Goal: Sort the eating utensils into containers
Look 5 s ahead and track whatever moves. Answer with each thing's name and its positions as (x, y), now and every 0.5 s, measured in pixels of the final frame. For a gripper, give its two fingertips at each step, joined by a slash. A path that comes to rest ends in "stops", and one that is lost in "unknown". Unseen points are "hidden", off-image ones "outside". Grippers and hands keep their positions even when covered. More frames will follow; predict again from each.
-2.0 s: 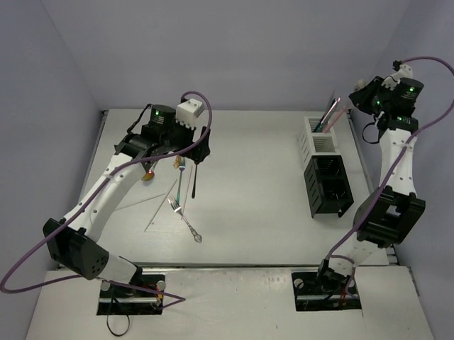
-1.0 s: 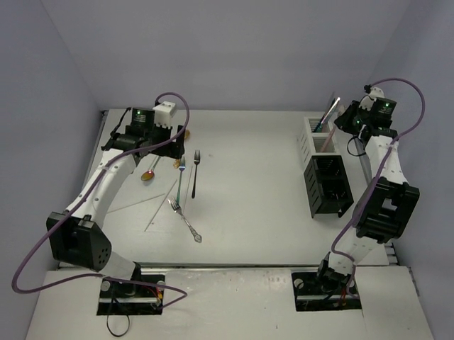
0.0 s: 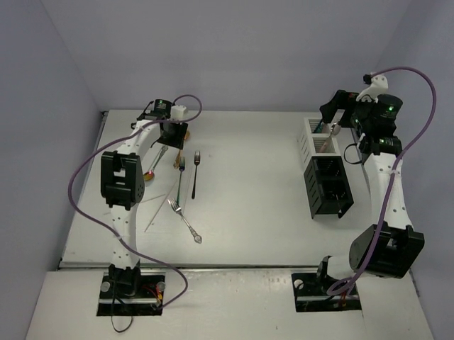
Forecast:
ornate gold spoon: (182, 149) (182, 149) (183, 132) (191, 121) (212, 134) (215, 135) (219, 135) (270, 117) (358, 104) (346, 118) (336, 128)
robot's left gripper: (174, 145)/(182, 147) (181, 146)/(184, 146) (186, 137)/(186, 137) (194, 117)/(194, 117) (216, 132)/(216, 132) (220, 133)/(220, 133) (218, 133)/(222, 135) (203, 133)/(219, 142) (187, 134)/(205, 142) (174, 137)/(192, 143) (152, 145)/(172, 148)
robot's right gripper: (323, 107)/(345, 109) (321, 111)/(343, 112) (288, 113)/(304, 113) (253, 112)/(264, 114) (221, 120)/(231, 120) (216, 122)/(223, 123) (214, 121)/(214, 121) (278, 99)/(278, 99) (364, 91)/(364, 91) (347, 110)/(348, 110) (333, 123)/(336, 124)

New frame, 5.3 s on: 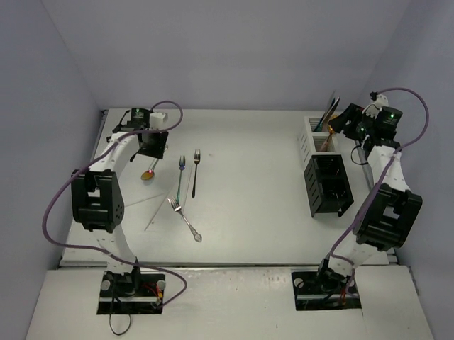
iridescent spoon: (155, 163) (154, 163) (153, 163) (153, 163) (153, 163) (153, 163) (154, 163) (157, 163) (161, 165) (178, 165) (201, 168)
robot's left gripper: (153, 155)/(162, 157) (159, 165)/(163, 166) (158, 165)/(162, 166) (156, 162)/(160, 163) (156, 163)/(160, 164) (157, 165)/(160, 165) (157, 165)/(159, 165) (160, 165)/(162, 166) (161, 166)/(161, 166) (181, 153)/(181, 153) (207, 174)/(207, 174)
robot's right gripper: (330, 123)/(341, 127) (336, 109)/(351, 111) (330, 111)/(345, 113) (327, 112)/(342, 113) (324, 113)/(338, 113) (303, 112)/(319, 109) (289, 114)/(305, 108) (288, 114)/(304, 107) (283, 114)/(299, 105) (245, 141)/(250, 127) (209, 196)/(204, 186)

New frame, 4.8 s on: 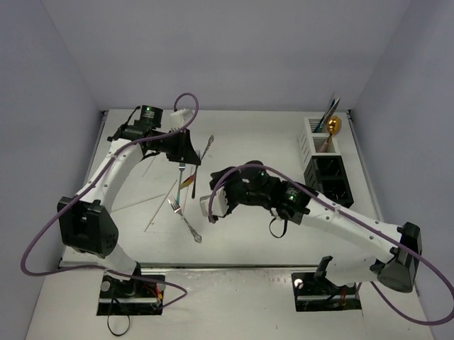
iridescent spoon: (197, 162) (208, 178) (211, 184) (217, 185) (278, 157) (348, 123) (341, 124) (333, 137) stops
robot's left gripper: (200, 163)/(200, 163) (211, 179)/(211, 179) (212, 186)/(212, 186) (195, 172)/(210, 175) (149, 144)/(167, 141) (145, 145)/(164, 144) (144, 149)/(164, 149) (146, 157)/(166, 158) (173, 177)/(181, 181) (175, 182)/(180, 183) (174, 181)/(177, 182)
robot's right gripper: (216, 187)/(213, 175) (207, 200)/(202, 191) (205, 198)/(204, 196) (205, 195)/(205, 195) (259, 129)/(259, 128) (361, 103)/(361, 103) (349, 109)/(350, 109) (331, 124)/(340, 129) (337, 108)/(348, 111) (332, 123)/(345, 124) (331, 126)/(343, 127)

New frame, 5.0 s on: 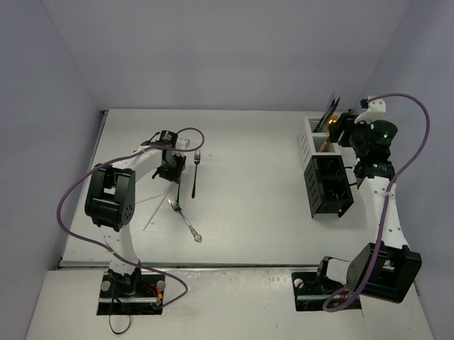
iridescent blue-green fork: (180, 180) (180, 180) (181, 176) (182, 167) (190, 142) (217, 140) (250, 133) (341, 120) (343, 149) (341, 151) (337, 158)
robot's left gripper: (174, 181)/(177, 182) (177, 178)/(180, 179) (180, 182)/(183, 183) (181, 174)/(181, 174) (192, 143)/(192, 143) (210, 152)/(210, 152) (194, 144)/(215, 153) (192, 152)/(212, 160) (193, 160)/(213, 167) (196, 162)/(215, 168) (197, 167)/(211, 171)
robot's right gripper: (331, 126)/(343, 127) (329, 130)/(341, 130) (329, 130)/(340, 130) (290, 121)/(302, 118) (235, 121)/(246, 121) (207, 131)/(215, 130) (248, 116)/(248, 116) (360, 100)/(360, 100) (352, 134)/(352, 134) (352, 130)/(352, 130) (339, 139)/(350, 140)

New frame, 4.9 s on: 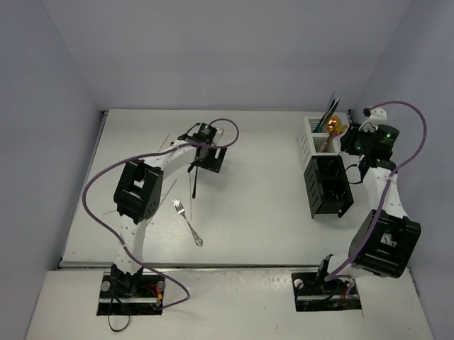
black fork: (196, 174) (196, 174) (200, 174) (211, 148) (221, 152) (222, 154) (317, 141) (344, 158) (348, 145) (338, 157) (338, 158)
robot's left gripper: (199, 165)/(215, 170) (193, 166)/(205, 169) (202, 168)/(203, 168) (213, 142)/(213, 142) (226, 142)/(226, 142) (226, 145)/(228, 146) (182, 148)/(203, 154) (175, 166)/(195, 171) (174, 178)/(194, 182) (180, 200)/(197, 202) (184, 210)/(199, 211)
robot's right gripper: (342, 139)/(348, 140) (339, 133)/(352, 133) (337, 120)/(352, 119) (269, 117)/(280, 114) (234, 125)/(245, 123) (234, 128)/(234, 128) (328, 114)/(328, 114) (362, 138)/(362, 138) (367, 126)/(367, 126) (354, 144)/(362, 144) (353, 139)/(370, 139)

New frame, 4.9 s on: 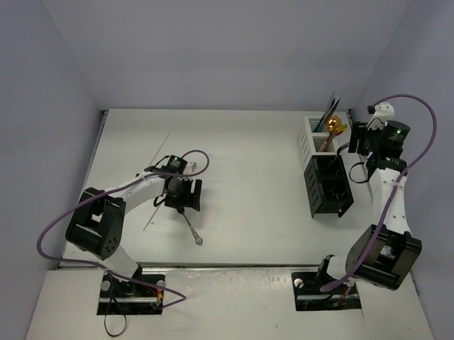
ornate silver fork: (188, 222) (182, 219) (179, 218) (179, 218) (179, 218) (179, 218) (177, 183) (197, 171) (205, 178) (207, 174) (243, 160)
robot's left gripper: (183, 209)/(199, 210) (185, 202)/(198, 204) (179, 182)/(192, 189) (177, 181)/(183, 187) (181, 187)/(184, 191) (180, 195)/(181, 197) (173, 160)/(173, 160) (193, 145)/(193, 145) (210, 149)/(210, 149) (211, 149)/(211, 150) (186, 129)/(193, 144)
robot's right gripper: (352, 141)/(369, 140) (351, 138)/(367, 138) (346, 136)/(362, 135) (335, 135)/(350, 133) (328, 137)/(342, 134) (325, 135)/(339, 132) (297, 123)/(310, 118) (234, 141)/(244, 135) (207, 160)/(215, 154) (206, 159)/(206, 159) (255, 144)/(255, 144)

